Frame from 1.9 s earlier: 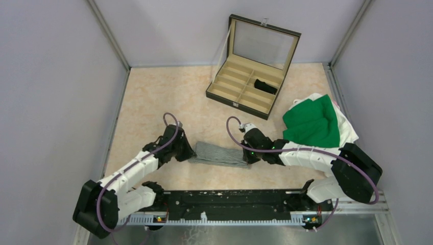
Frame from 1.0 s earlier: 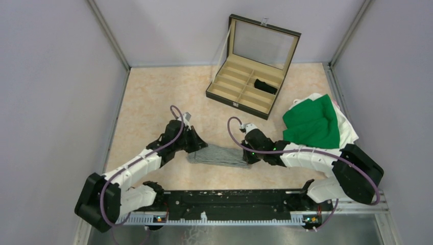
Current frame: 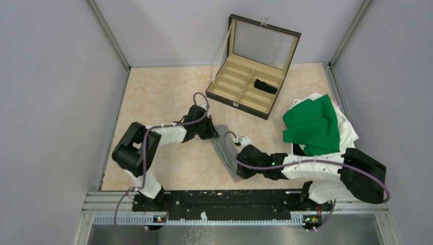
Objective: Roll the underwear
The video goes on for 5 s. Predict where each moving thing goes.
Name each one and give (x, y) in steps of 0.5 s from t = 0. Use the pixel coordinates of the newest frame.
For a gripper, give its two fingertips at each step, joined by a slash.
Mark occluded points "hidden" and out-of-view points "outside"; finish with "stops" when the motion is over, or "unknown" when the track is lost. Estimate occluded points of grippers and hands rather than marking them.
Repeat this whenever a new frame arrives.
robot's left gripper: (218, 135)/(218, 135) (226, 129)/(226, 129) (220, 115)/(222, 115) (204, 146)/(210, 144) (210, 166)/(220, 165) (209, 167)/(220, 165) (213, 168)/(219, 167) (218, 168)/(219, 168) stops
robot's right gripper: (237, 173)/(237, 173) (220, 170)/(220, 170) (222, 158)/(226, 156) (242, 158)/(252, 154) (243, 159)/(252, 155) (243, 159)/(252, 155) (242, 158)/(251, 154) (237, 160)/(241, 149) (238, 178)/(234, 167) (236, 172)/(232, 163) (234, 171)/(230, 165)

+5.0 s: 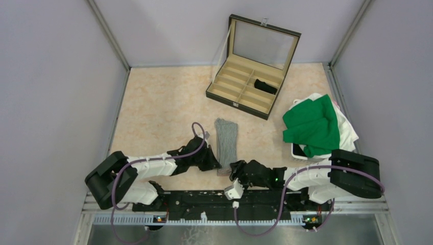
robot's left gripper: (220, 167)/(220, 167) (219, 166)/(219, 166) (207, 162)/(209, 162) (223, 163)/(223, 163) (219, 172)/(219, 172) (218, 172)/(218, 172) (217, 172)/(217, 172) (218, 172)/(218, 172) (218, 168)/(218, 168) (216, 158)/(216, 158) (222, 173)/(222, 173)
robot's right gripper: (234, 171)/(230, 165) (231, 170)/(231, 169) (230, 173)/(230, 173) (230, 174)/(230, 174) (227, 176)/(227, 175) (225, 177)/(225, 176) (225, 179)/(225, 178) (228, 177)/(228, 176) (230, 175)/(230, 175) stops

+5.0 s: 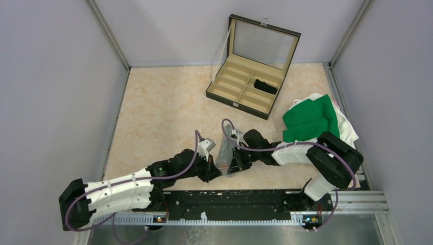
robot's left gripper: (222, 173)/(222, 173) (219, 172)/(219, 172) (219, 169)/(219, 169) (221, 167)/(221, 167) (222, 166)/(222, 166) stops
robot's right gripper: (229, 172)/(230, 172) (229, 172)/(229, 172) (229, 172)/(229, 172) (230, 170)/(232, 169) (235, 169)/(239, 167) (239, 166)/(242, 165) (239, 159)/(242, 155) (232, 158)/(232, 158) (229, 163)/(229, 163) (232, 162)/(232, 162) (232, 161)/(232, 161)

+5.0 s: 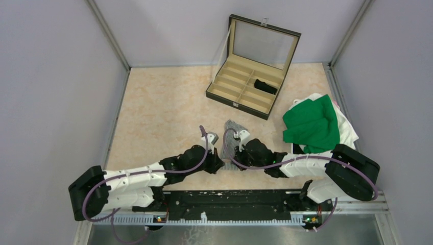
grey striped underwear: (233, 145) (233, 145) (234, 145) (234, 144) (234, 144) (234, 143) (234, 143) (233, 143) (232, 144) (229, 150) (229, 155)
robot's left gripper: (224, 163)/(224, 163) (225, 167)/(225, 167) (227, 163)/(227, 163) (229, 161)/(229, 161) (229, 160)/(229, 160) (230, 159)/(230, 159) (231, 158)/(231, 158) (230, 158)/(230, 158) (226, 157)/(226, 157) (215, 164)/(215, 164) (214, 163)/(214, 163)
robot's right gripper: (232, 161)/(232, 161) (232, 161)/(232, 161) (232, 161)/(232, 161) (234, 161)/(234, 160) (235, 151)/(239, 144) (237, 171)/(236, 162) (238, 170)/(236, 161) (238, 165)/(237, 160) (233, 162)/(233, 162) (228, 172)/(228, 171) (226, 177)/(226, 177)

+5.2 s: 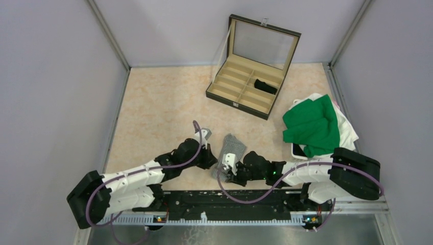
robot's left gripper: (217, 160)/(217, 160) (225, 166)/(225, 166) (225, 167)/(225, 167) (225, 167)/(225, 167) (223, 160)/(223, 160) stops
robot's right gripper: (226, 179)/(226, 179) (227, 181)/(227, 180) (230, 179)/(230, 179) (232, 174)/(232, 174) (233, 171)/(233, 171) (230, 168)/(230, 168) (230, 168)/(231, 168) (230, 167)/(232, 167) (238, 162)/(242, 161) (234, 163)/(239, 163) (234, 168)/(238, 168)

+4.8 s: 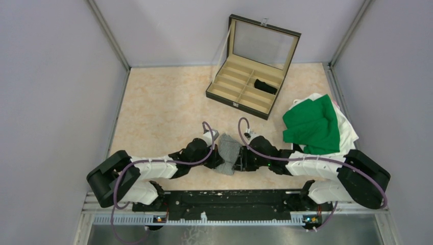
grey striped underwear: (228, 154) (228, 154) (228, 154) (227, 154) (227, 154) (227, 154) (226, 154) (225, 155) (224, 158) stops
robot's right gripper: (233, 168)/(237, 168) (235, 168)/(236, 168) (241, 155)/(249, 150) (233, 158)/(240, 145) (232, 178)/(231, 165) (231, 174)/(230, 166) (231, 169)/(230, 167) (230, 170)/(230, 169) (229, 172)/(229, 171) stops

